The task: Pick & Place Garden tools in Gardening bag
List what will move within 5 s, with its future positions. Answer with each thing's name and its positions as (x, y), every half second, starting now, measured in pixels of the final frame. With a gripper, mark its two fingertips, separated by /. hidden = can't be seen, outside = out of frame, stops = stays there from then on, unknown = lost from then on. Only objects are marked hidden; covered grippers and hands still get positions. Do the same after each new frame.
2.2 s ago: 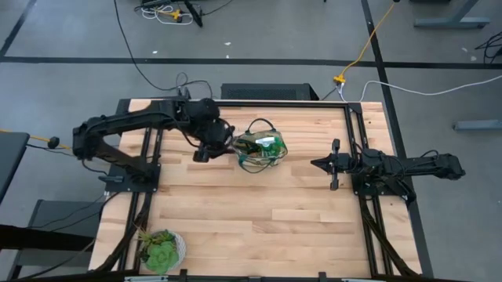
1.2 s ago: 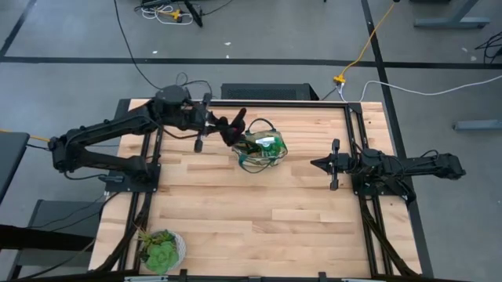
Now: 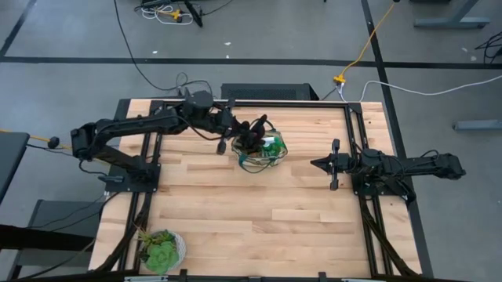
robot's left gripper: (251, 132)/(250, 133) (247, 135)/(247, 136) (248, 135)/(248, 136) (248, 129)/(247, 138) (248, 124)/(248, 136) (249, 113)/(249, 126) (246, 112)/(247, 125) (244, 118)/(245, 130) (239, 110)/(240, 119) (240, 112)/(240, 113) (240, 113)/(240, 113)

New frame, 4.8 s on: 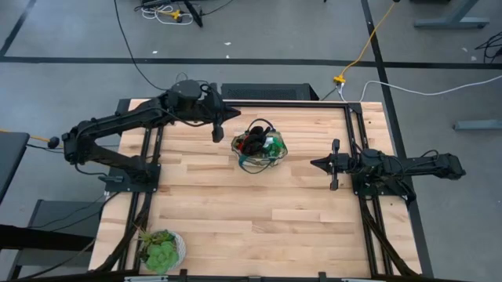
robot's left gripper: (240, 112)/(240, 113) (241, 121)/(241, 121) (226, 139)/(226, 139) (211, 162)/(211, 162) (201, 171)/(201, 171) (199, 171)/(198, 171) stops

